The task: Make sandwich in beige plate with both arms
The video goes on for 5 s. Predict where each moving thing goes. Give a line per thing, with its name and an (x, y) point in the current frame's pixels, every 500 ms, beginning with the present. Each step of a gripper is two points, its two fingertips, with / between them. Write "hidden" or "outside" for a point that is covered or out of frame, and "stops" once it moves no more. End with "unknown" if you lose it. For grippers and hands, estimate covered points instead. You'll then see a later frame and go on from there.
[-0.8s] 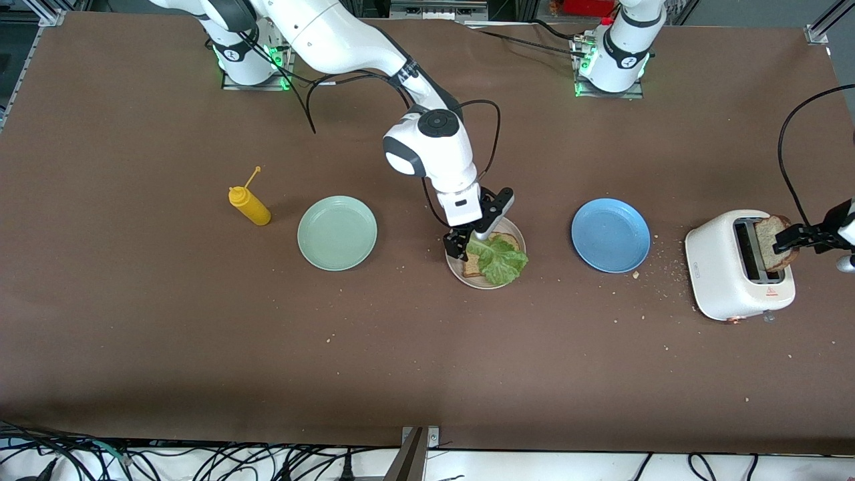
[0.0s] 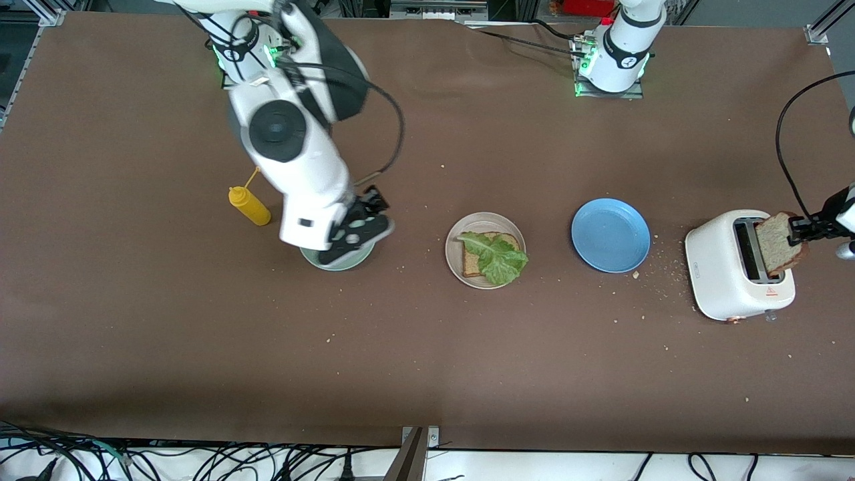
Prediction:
toasted bread slice: (778, 242) (788, 213) (684, 213) (587, 208) (529, 216) (497, 232) (498, 245) stops
robot's left gripper: (789, 242)/(794, 242) (808, 209)/(812, 210) (698, 213)/(702, 214) (594, 206)/(595, 208) (546, 224)/(546, 226) (512, 238)/(513, 239) (515, 249)/(515, 250) (516, 255)/(518, 260) (531, 250)/(540, 266) (570, 238)/(592, 258) (636, 210)/(677, 230)
robot's right gripper: (335, 244)/(374, 221) (219, 230)/(268, 216) (162, 234)/(213, 223) (148, 232)/(198, 225) (135, 231)/(185, 225) (132, 228)/(183, 222) (105, 223)/(158, 219) (102, 222)/(156, 217) (115, 233)/(167, 229) (114, 233)/(166, 228) (106, 232)/(161, 228)

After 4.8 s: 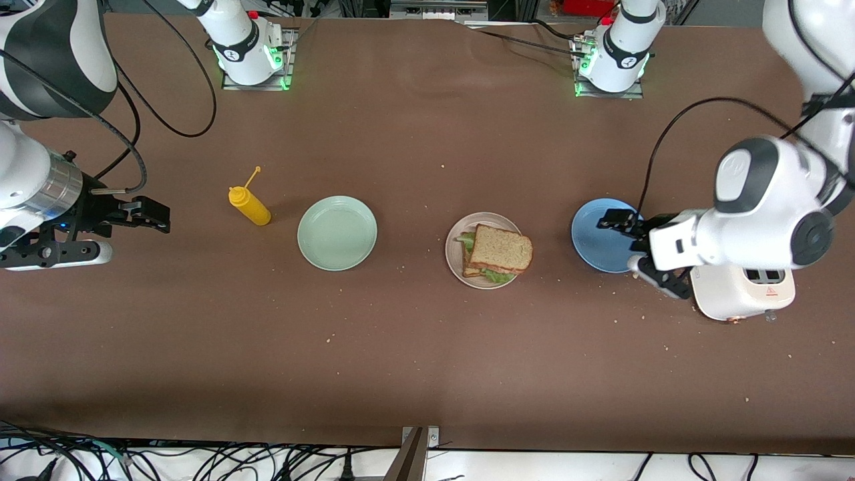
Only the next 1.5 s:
robot's left gripper: (602, 223)/(633, 244) (656, 195)/(706, 211) (687, 177)/(743, 187) (689, 177)/(742, 185)
robot's right gripper: (111, 233)/(165, 229) (114, 225)/(168, 221) (119, 213)/(172, 209) (118, 208)/(171, 205)

